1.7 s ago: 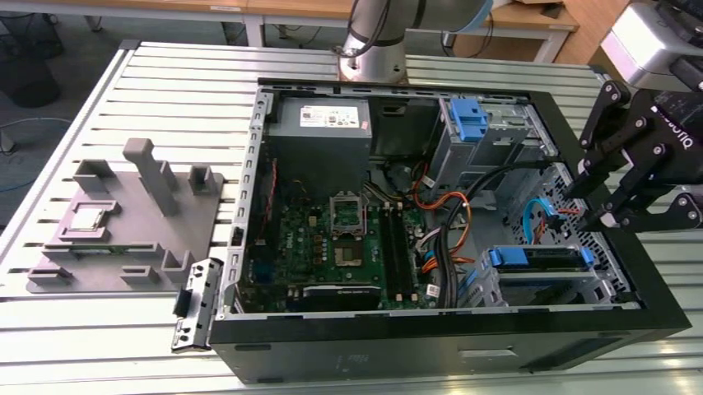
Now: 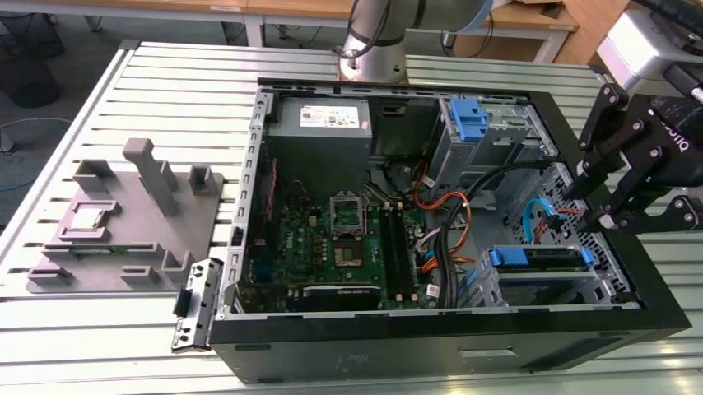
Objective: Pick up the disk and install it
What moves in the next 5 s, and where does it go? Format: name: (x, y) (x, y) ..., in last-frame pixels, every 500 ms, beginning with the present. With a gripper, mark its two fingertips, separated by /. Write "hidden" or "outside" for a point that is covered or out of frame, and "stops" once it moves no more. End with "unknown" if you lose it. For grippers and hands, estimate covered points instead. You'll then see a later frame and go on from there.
gripper: (576, 193)/(591, 224) (578, 195)/(592, 226) (576, 196)/(590, 227) (570, 198)/(583, 228) (567, 201)/(580, 230) (563, 202)/(576, 231) (561, 201)/(574, 230) (561, 202)/(573, 230) stops

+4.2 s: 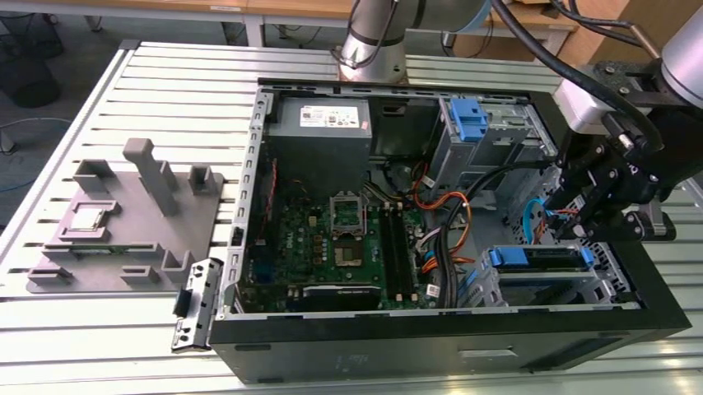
gripper: (559, 205)/(571, 233) (558, 206)/(570, 234) (557, 207)/(569, 235) (557, 207)/(569, 235) (557, 207)/(569, 235) (558, 207)/(569, 234) (559, 210)/(567, 232) (560, 214)/(566, 228) stops

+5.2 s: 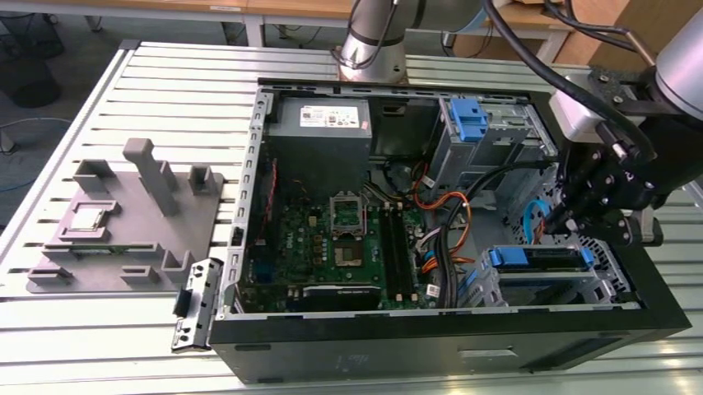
gripper: (561, 220)/(563, 226) (562, 224)/(564, 230) (563, 231)/(566, 236) (561, 235)/(563, 240) stops

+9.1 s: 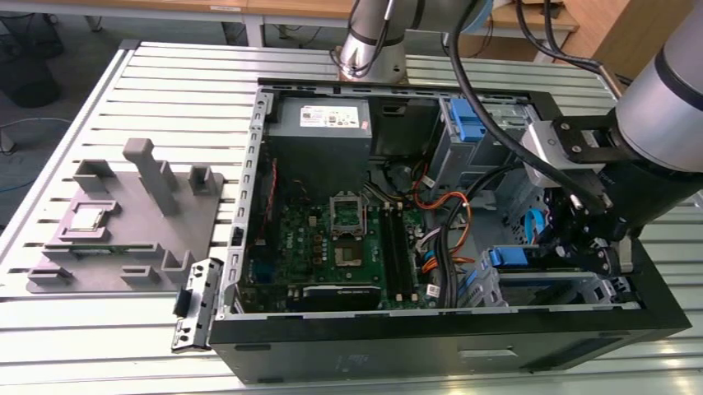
gripper: (555, 242)/(559, 254) (555, 241)/(560, 253) (560, 236)/(565, 248) (564, 231)/(569, 243) (565, 231)/(570, 243) (565, 231)/(571, 243) (559, 231)/(565, 244) stops

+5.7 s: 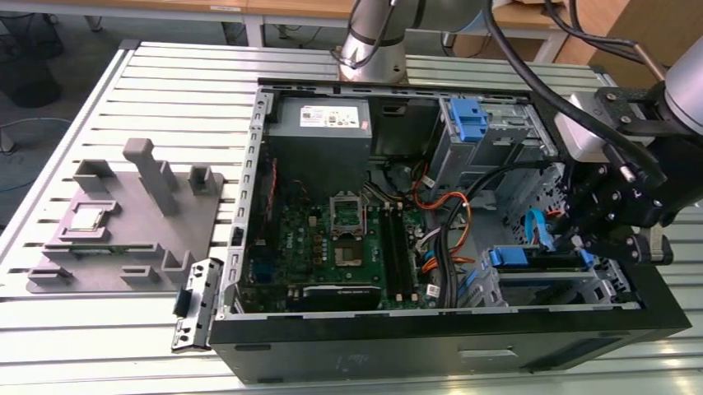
gripper: (565, 232)/(570, 244) (568, 231)/(573, 244) (571, 228)/(576, 241) (573, 228)/(578, 240) (574, 228)/(580, 240) (575, 227)/(581, 239) (577, 225)/(582, 238) (577, 224)/(583, 237) (577, 223)/(583, 236) (576, 220)/(581, 233) (573, 216)/(579, 228)

